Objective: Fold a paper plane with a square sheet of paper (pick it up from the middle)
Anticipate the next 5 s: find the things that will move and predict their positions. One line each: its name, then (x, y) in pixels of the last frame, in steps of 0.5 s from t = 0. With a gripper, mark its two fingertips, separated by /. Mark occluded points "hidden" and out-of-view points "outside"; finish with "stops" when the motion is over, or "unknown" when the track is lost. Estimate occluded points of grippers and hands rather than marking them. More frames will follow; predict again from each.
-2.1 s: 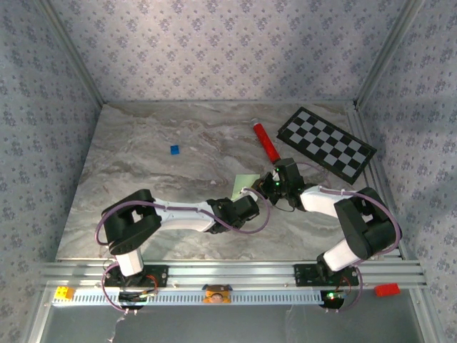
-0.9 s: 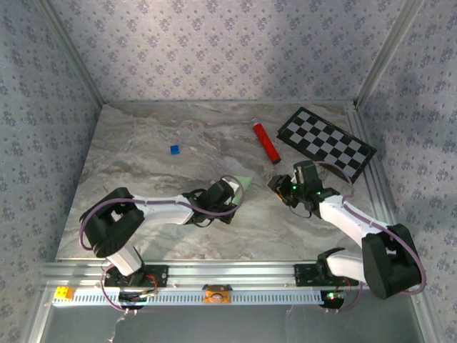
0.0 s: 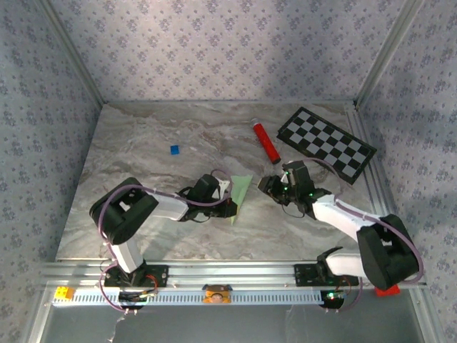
robot's right gripper: (259, 186)/(265, 190) (249, 192)/(254, 195) (241, 193)/(243, 194) (238, 195)/(239, 195) stops

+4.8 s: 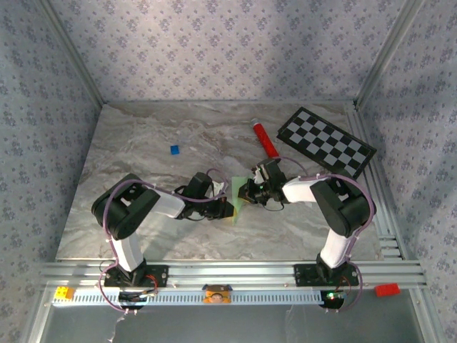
robot's left gripper: (236, 215)/(236, 215) (237, 217)/(237, 217) (236, 219)/(236, 219) (235, 222)/(235, 222) (229, 223)/(229, 223) (241, 207)/(241, 207) (242, 210)/(242, 210) (241, 216)/(241, 216) (236, 223)/(236, 223) (231, 226)/(231, 226) (240, 204)/(240, 204)

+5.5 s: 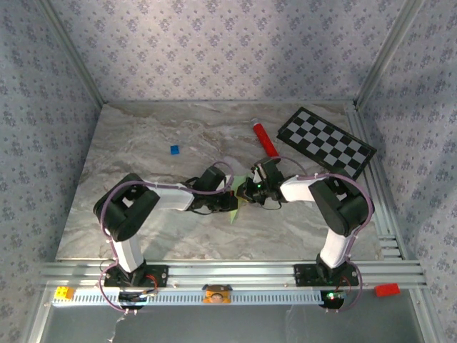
robot's left gripper: (237, 207)/(237, 207) (235, 212)/(235, 212) (235, 213)/(235, 213) (235, 214)/(235, 214) (235, 214)/(235, 214) (233, 215)/(233, 215) (233, 216)/(233, 216) (233, 215)/(233, 215) (233, 215)/(233, 215) (230, 217)/(230, 217) (236, 206)/(236, 205)
robot's right gripper: (237, 195)/(238, 196) (245, 189)/(248, 190) (236, 197)/(238, 197) (246, 191)/(247, 192) (257, 184)/(259, 185) (240, 186)/(241, 186) (244, 189)/(245, 190) (255, 179)/(256, 180) (244, 180)/(245, 181) (242, 194)/(242, 194) (243, 193)/(243, 193)

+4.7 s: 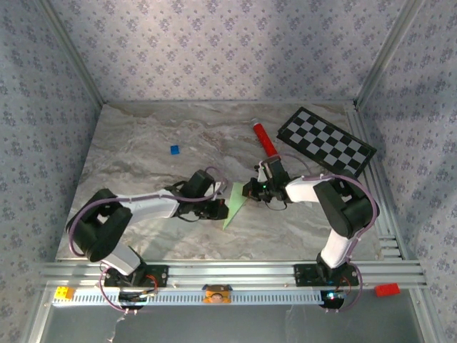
robot's left gripper: (228, 216)/(228, 216) (240, 205)/(240, 205) (240, 210)/(241, 210) (235, 215)/(237, 215) (227, 225)/(228, 225) (216, 230)/(217, 230) (231, 218)/(233, 217) (226, 230)/(227, 230) (217, 225)/(218, 225) (221, 204)/(224, 203) (224, 207)/(228, 206)
robot's right gripper: (243, 193)/(243, 193) (243, 193)/(243, 193) (243, 193)/(243, 193) (243, 194)/(243, 194) (243, 194)/(243, 194) (243, 193)/(243, 193) (243, 193)/(243, 193) (242, 193)/(243, 193) (241, 192)/(242, 193) (257, 192)/(258, 192) (252, 198)/(254, 199)

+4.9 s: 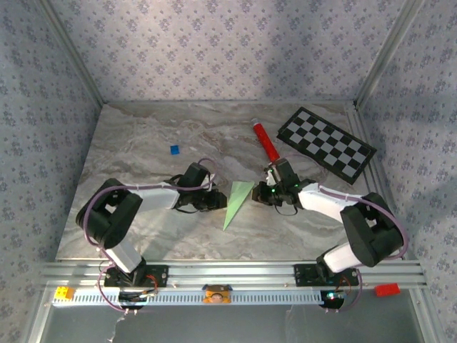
green paper plane: (236, 199) (236, 199) (238, 199) (239, 199) (226, 186) (216, 193) stops
robot's left gripper: (223, 206)/(227, 205) (226, 207)/(230, 206) (229, 209)/(233, 208) (233, 211)/(234, 211) (225, 199)/(225, 199) (214, 201)/(214, 201) (213, 202)/(213, 202) stops
robot's right gripper: (253, 197)/(254, 197) (252, 198)/(253, 199) (249, 201)/(251, 202) (248, 201)/(250, 202) (253, 196)/(255, 197) (246, 195)/(251, 196) (244, 197)/(250, 199) stops

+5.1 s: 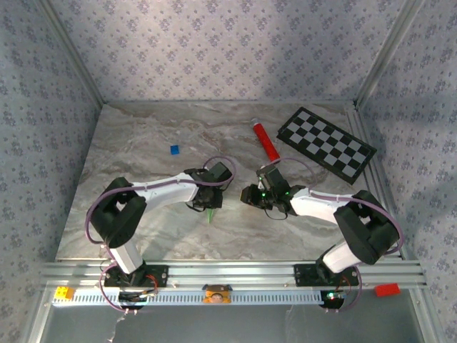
robot's left gripper: (210, 203)/(212, 203) (210, 203)/(213, 203) (211, 203)/(213, 204) (212, 204)/(215, 205) (212, 205)/(215, 205) (212, 202)/(219, 202) (214, 198)/(223, 198) (214, 198)/(224, 198) (214, 197)/(223, 197) (214, 192)/(225, 192) (174, 175)/(195, 173)
robot's right gripper: (242, 197)/(248, 199) (242, 197)/(248, 199) (242, 197)/(248, 199) (242, 197)/(248, 199) (243, 197)/(248, 199) (249, 193)/(255, 195) (257, 189)/(264, 191) (261, 190)/(268, 193) (261, 191)/(268, 193) (262, 191)/(268, 194) (283, 164)/(307, 168)

